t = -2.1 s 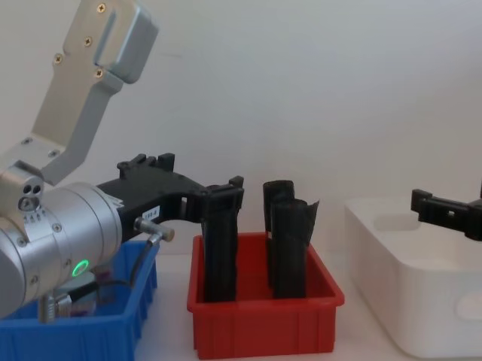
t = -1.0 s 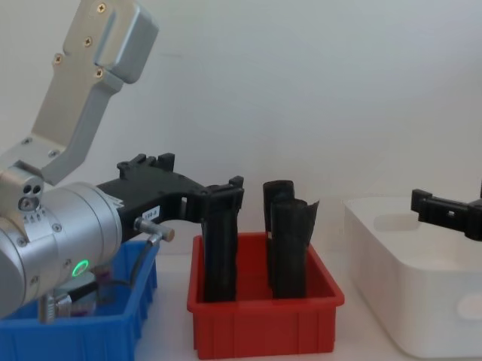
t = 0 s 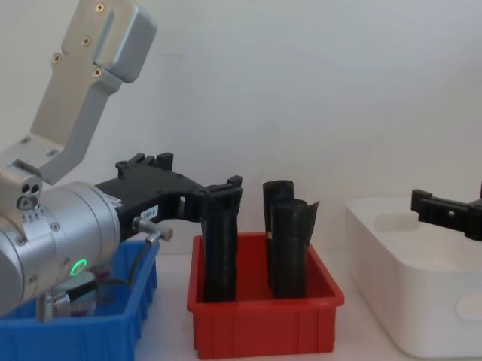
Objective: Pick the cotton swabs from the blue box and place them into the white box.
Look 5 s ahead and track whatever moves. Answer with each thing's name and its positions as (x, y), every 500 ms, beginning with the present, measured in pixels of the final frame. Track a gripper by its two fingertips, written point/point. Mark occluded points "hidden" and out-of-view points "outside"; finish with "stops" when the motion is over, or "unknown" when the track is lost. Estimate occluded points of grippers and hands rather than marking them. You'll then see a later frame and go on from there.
cotton swab jar with light blue lid: (75, 305) (75, 305) (75, 305) (75, 305) (75, 305) (75, 305) (75, 305) (75, 304) (78, 300) (81, 283) (97, 234)
left gripper: (166, 162)/(236, 189) (137, 161)/(204, 187) (100, 182)/(162, 204) (74, 207)/(133, 224) (60, 226)/(117, 240) (50, 245)/(107, 257) (43, 263)/(100, 272) (49, 274)/(100, 281) (66, 273)/(99, 279) (70, 255)/(103, 261) (86, 201)/(119, 206)

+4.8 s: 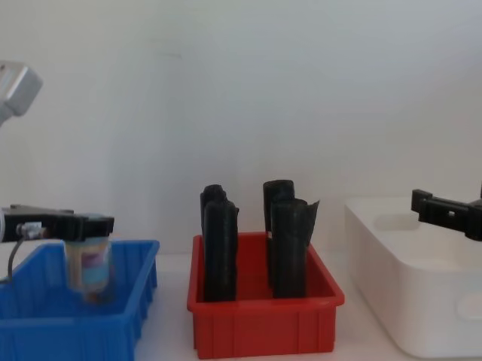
cotton swab jar with light blue lid: (88, 253) (111, 205) (157, 179) (198, 171) (239, 163) (274, 157) (277, 156) stops
left gripper: (75, 220)/(110, 226) (101, 171)/(133, 177) (152, 145)/(178, 148) (198, 135)/(219, 137) (245, 124)/(261, 126) (283, 116)/(297, 117) (287, 115)/(300, 116) stops
right gripper: (417, 202)/(480, 189) (417, 202)/(480, 189) (417, 202)/(480, 189) (411, 203)/(476, 189) (404, 204)/(470, 189) (389, 207)/(456, 189) (323, 216)/(386, 185) (276, 216)/(336, 178) (269, 204)/(326, 171) (263, 192)/(316, 164) (260, 183)/(308, 160)

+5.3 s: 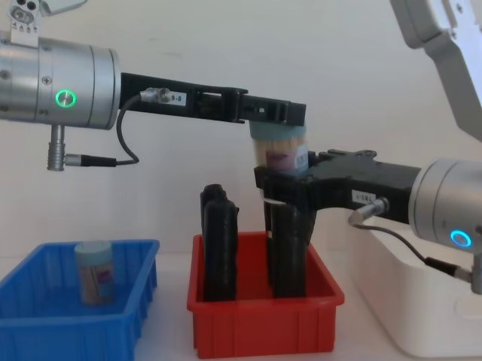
cotton swab jar with light blue lid: (280, 156) (286, 156) (355, 160) (424, 164) (448, 181) (438, 234) (428, 292) hidden hidden hidden hidden
left gripper: (288, 114)/(302, 115) (276, 113)/(307, 115) (276, 113)/(307, 115) (276, 113)/(307, 115) (276, 113)/(307, 115) (276, 113)/(307, 115) (276, 113)/(307, 115) (276, 113)/(307, 115) (276, 113)/(307, 115) (260, 124)/(303, 130) (232, 140)/(285, 156)
right gripper: (261, 179)/(305, 161) (267, 178)/(311, 161) (334, 181)/(378, 166) (402, 184)/(444, 170) (427, 200)/(468, 188) (417, 224)/(459, 213) (400, 240)/(447, 226) (395, 229)/(448, 213) (398, 204)/(453, 187) (401, 205)/(458, 188) (408, 206)/(469, 190)

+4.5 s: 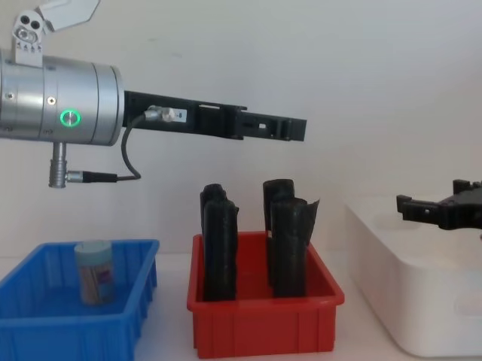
left gripper: (260, 124)/(303, 130) (232, 140)/(285, 156) (208, 152)/(268, 176) (185, 159)/(250, 186) (171, 162)/(240, 189) stops
right gripper: (401, 205)/(458, 188) (408, 206)/(469, 190) (414, 204)/(478, 189) (417, 202)/(480, 189) (417, 202)/(480, 189) (415, 202)/(480, 189) (395, 206)/(460, 192) (353, 210)/(412, 193) (304, 212)/(357, 193) (268, 215)/(315, 197) (253, 221)/(295, 204)

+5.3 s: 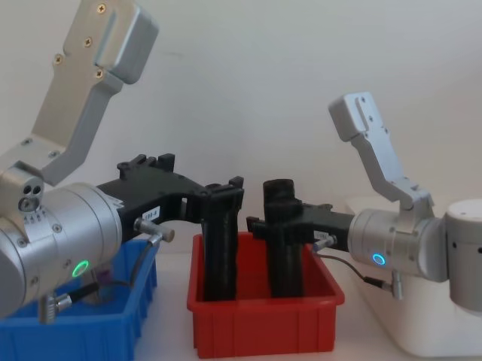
black garbage bag roll: (285, 253) (293, 217) (300, 181) (327, 151) (380, 145) (428, 158) (457, 239) (461, 289) (468, 290) stops
right gripper: (252, 225)/(289, 208) (261, 184)/(298, 170) (271, 143)/(308, 133) (299, 109)/(336, 102) (351, 102)/(388, 95) (398, 117)/(436, 108) (419, 130)/(467, 119) (421, 135)/(479, 123) stops

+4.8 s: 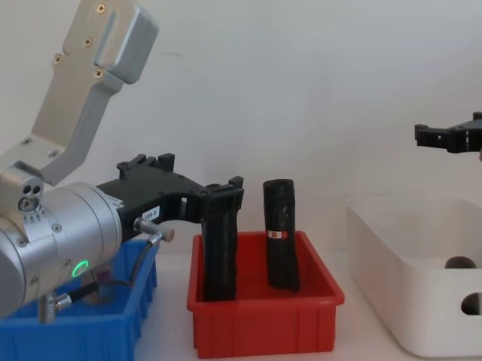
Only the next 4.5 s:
right gripper: (419, 132)/(477, 120) (419, 132)/(477, 120) (419, 132)/(477, 120) (419, 132)/(477, 120) (419, 132)/(477, 120) (419, 132)/(477, 120) (420, 140)/(479, 126) (422, 156)/(480, 142) (421, 175)/(480, 162) (419, 195)/(480, 181)

